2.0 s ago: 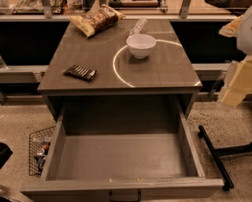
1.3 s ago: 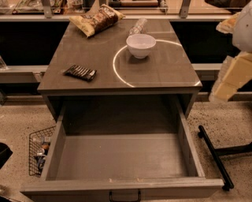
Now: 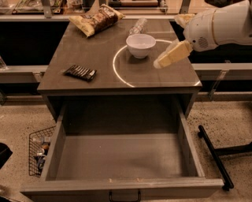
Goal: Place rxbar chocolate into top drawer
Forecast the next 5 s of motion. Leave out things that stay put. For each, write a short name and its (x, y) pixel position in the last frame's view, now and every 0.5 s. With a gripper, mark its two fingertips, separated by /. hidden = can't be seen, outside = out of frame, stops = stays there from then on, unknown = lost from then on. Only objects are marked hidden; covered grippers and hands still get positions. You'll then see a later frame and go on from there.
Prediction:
robot gripper: (156, 65)/(175, 18) (149, 67)/(168, 20) (126, 73)/(144, 30) (104, 78)/(123, 40) (89, 80)/(109, 45) (83, 81)/(104, 49) (78, 83)/(101, 52) (75, 82)/(97, 54) (72, 80)/(93, 56) (75, 74)/(85, 62) (76, 72)/(81, 64)

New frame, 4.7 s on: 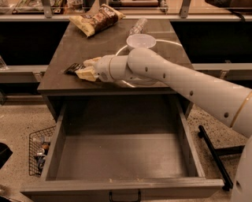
black rxbar chocolate bar: (80, 71) (80, 70) (80, 68) (81, 63) (83, 51) (92, 64) (100, 76) (117, 97) (132, 127) (136, 140) (137, 150)
robot gripper: (76, 72)/(84, 63) (76, 72)/(80, 65) (76, 69)/(79, 64) (76, 61)/(79, 57) (78, 47)/(81, 43) (88, 58)/(91, 54) (99, 70)/(101, 65) (116, 91)/(118, 86) (135, 120)/(137, 116) (136, 135)/(138, 131) (136, 142)/(138, 136)

